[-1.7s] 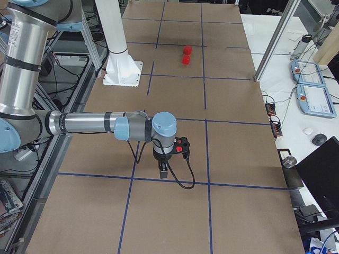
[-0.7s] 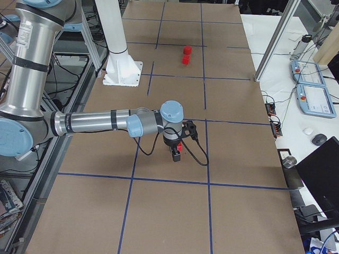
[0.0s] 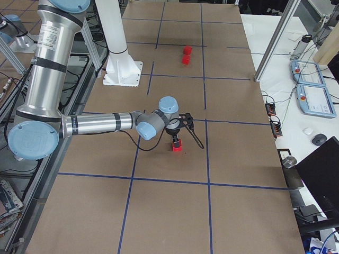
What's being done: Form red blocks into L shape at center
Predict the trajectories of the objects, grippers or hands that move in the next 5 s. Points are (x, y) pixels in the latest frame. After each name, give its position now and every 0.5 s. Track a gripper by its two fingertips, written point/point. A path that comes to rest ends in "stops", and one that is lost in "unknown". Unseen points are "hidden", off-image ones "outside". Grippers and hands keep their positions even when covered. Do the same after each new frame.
red block: (177, 146) (177, 146) (176, 146) (179, 136) (184, 119) (185, 90) (181, 81) (178, 73) (176, 73) stops
robot's right gripper: (173, 133)/(177, 146) (175, 135)/(178, 148) (175, 139)/(178, 152) (177, 142)/(179, 149) (184, 119)/(185, 126) (187, 86)/(187, 91) (185, 75)/(185, 79) (178, 73)/(178, 77) (176, 73)/(175, 78) (176, 70)/(175, 78) (183, 65)/(183, 74)

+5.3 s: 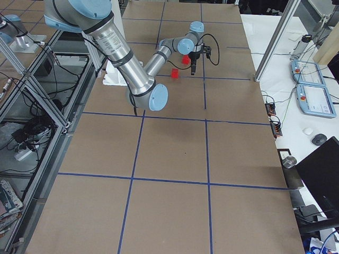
robot's left gripper: outside/(184, 1) outside/(191, 2) (195, 6)/(191, 9) (194, 22)/(190, 25) (190, 41)/(187, 45) (185, 51)/(183, 58) (185, 55)/(184, 61) (186, 57)/(185, 64) (186, 61)/(185, 66) (188, 61)/(187, 65) (189, 66)/(189, 70)
robot's right gripper: (192, 67)/(192, 76) (206, 88)/(210, 98) (207, 125)/(215, 138) (180, 152)/(186, 168) (172, 155)/(177, 172) stops

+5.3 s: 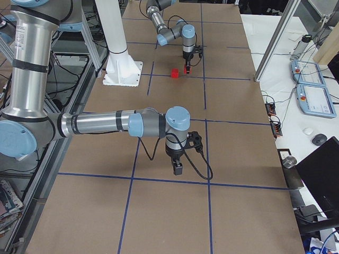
red block: (187, 69) (184, 71) (181, 73) stops
robot's left gripper: (187, 71)/(187, 75) (183, 74)/(182, 78) (182, 74)/(181, 79) (182, 75)/(181, 79) (181, 75)/(181, 79) (181, 75)/(181, 79) (181, 75)/(181, 79) (181, 75)/(181, 79) (182, 74)/(181, 79) (182, 72)/(181, 79) (190, 65)/(189, 71)

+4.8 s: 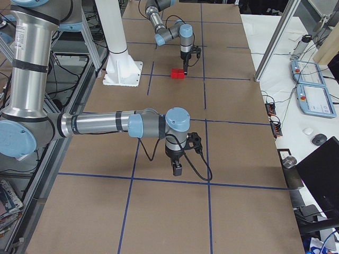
red block: hidden (188, 50) (188, 50) (188, 50) (188, 50) (188, 51) (187, 50) (187, 49) (187, 49) (186, 57) (184, 62)
robot's left gripper: (186, 69)/(185, 76) (193, 57)/(193, 63) (194, 46)/(192, 52) (192, 46)/(188, 51) (190, 48)/(186, 54) (188, 50)/(184, 55) (188, 50)/(186, 54) (185, 47)/(188, 51) (184, 50)/(190, 51) (182, 58)/(189, 58) (179, 65)/(186, 66)

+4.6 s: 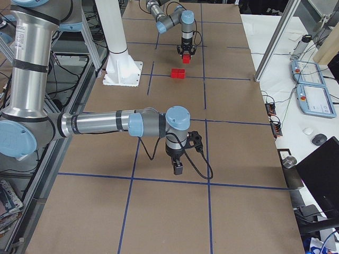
red block: (186, 59) (184, 63) (182, 67) stops
robot's left gripper: (182, 60)/(189, 60) (178, 66)/(185, 67) (177, 69)/(183, 69) (177, 70)/(184, 71) (177, 70)/(184, 71) (178, 70)/(184, 71) (178, 70)/(185, 71) (178, 71)/(184, 71) (176, 70)/(186, 71) (176, 65)/(187, 67) (177, 51)/(187, 55)

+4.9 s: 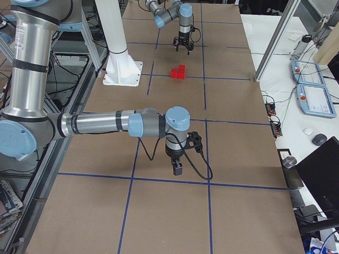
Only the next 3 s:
robot's left gripper: (177, 53)/(187, 56) (179, 39)/(185, 45) (187, 24)/(188, 31) (191, 6)/(189, 11) outside/(183, 3) stops

